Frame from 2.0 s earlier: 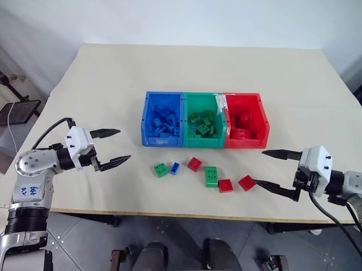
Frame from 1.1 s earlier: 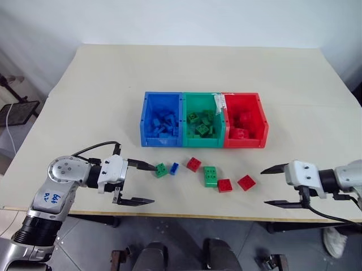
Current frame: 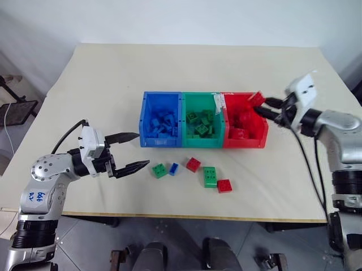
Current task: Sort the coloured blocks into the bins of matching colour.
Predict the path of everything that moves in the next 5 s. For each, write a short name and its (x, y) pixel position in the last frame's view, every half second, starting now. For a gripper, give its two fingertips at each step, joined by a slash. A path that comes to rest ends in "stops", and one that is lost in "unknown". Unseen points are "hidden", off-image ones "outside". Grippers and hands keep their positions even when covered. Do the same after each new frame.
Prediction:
red square block: (256, 100) (242, 121) (231, 119) (240, 121) (241, 121) (242, 122) (241, 121) (243, 122) (241, 122) (239, 121) hidden
red square block: (224, 186) (227, 186) (220, 184) (226, 186) (229, 164) (233, 135) (235, 119) (236, 119) (234, 119) (231, 119) hidden
long green block: (210, 177) (213, 177) (206, 176) (212, 177) (212, 177) (213, 177) (212, 177) (213, 177) (212, 175) (212, 160) (209, 110)
left gripper: (140, 135)/(150, 161) (139, 145)/(146, 172) (157, 158)/(158, 187) (152, 162)/(154, 191) (151, 158)/(155, 187) (152, 151)/(157, 181) (157, 151)/(160, 180) (155, 154)/(158, 183) (150, 158)/(153, 186) (149, 155)/(153, 183) (139, 150)/(147, 176)
right gripper: (261, 99)/(253, 108) (277, 131)/(262, 151) (272, 158)/(266, 186) (222, 174)/(221, 194) (238, 164)/(235, 183) (259, 144)/(252, 169) (278, 147)/(265, 171) (243, 162)/(232, 184) (219, 168)/(204, 180) (215, 157)/(207, 165) (214, 107)/(204, 119)

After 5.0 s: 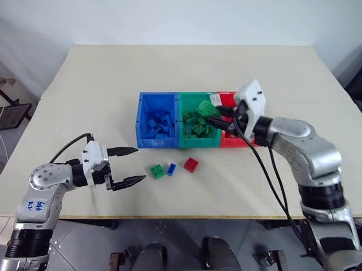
red square block: hidden hidden (242, 122) (246, 123) (249, 124) (251, 124) (252, 125) (249, 124) stops
red square block: hidden (231, 118) (235, 119) (239, 120) (242, 120) (244, 121) (245, 121) (241, 120) stops
long green block: (209, 110) (196, 122) (197, 125) (201, 125) (203, 125) (206, 126) (206, 126) (203, 126) stops
red square block: (191, 164) (193, 165) (196, 165) (199, 166) (208, 157) (247, 114) (251, 111) (244, 125) (239, 131) stops
small blue block: (171, 169) (173, 169) (176, 169) (178, 168) (181, 168) (183, 168) (183, 168) (181, 168) stops
green square block: (157, 172) (159, 171) (162, 170) (166, 170) (168, 169) (170, 169) hidden hidden (164, 170) stops
joined blue, green and red bins: (199, 120) (201, 120) (207, 121) (210, 121) (213, 121) (215, 121) (216, 121) (213, 121) stops
left gripper: (139, 150)/(147, 176) (131, 151)/(139, 176) (145, 149)/(151, 174) (182, 153)/(184, 176) (213, 149)/(212, 168) (249, 108)/(252, 124) (257, 102)/(262, 115) (212, 106)/(220, 130) (155, 121)/(161, 147) (173, 138)/(174, 161) (192, 155)/(188, 176)
right gripper: (214, 107)/(204, 119) (222, 120)/(210, 142) (245, 147)/(234, 175) (256, 165)/(246, 195) (267, 173)/(255, 203) (291, 160)/(268, 179) (303, 157)/(272, 171) (283, 159)/(259, 178) (255, 162)/(243, 190) (253, 170)/(242, 198) (250, 177)/(241, 206)

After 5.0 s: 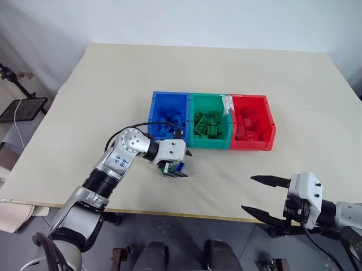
small blue block: (179, 168) (180, 162) (179, 160) (180, 160) (179, 160) (184, 161) (177, 107) (173, 119) stops
left gripper: (192, 155)/(188, 176) (194, 160)/(192, 171) (186, 128)/(186, 140) (185, 151)/(181, 172) (186, 151)/(183, 174) (190, 158)/(189, 168) (177, 100)/(182, 109) (165, 96)/(177, 111) (154, 113)/(167, 132) (158, 140)/(170, 161) (163, 158)/(173, 175)
right gripper: (250, 177)/(241, 206) (253, 175)/(241, 203) (269, 161)/(249, 184) (264, 167)/(248, 194) (259, 171)/(246, 200) (258, 171)/(245, 199) (269, 144)/(245, 168) (261, 142)/(240, 167) (253, 147)/(238, 175) (247, 156)/(236, 186) (243, 162)/(234, 191)

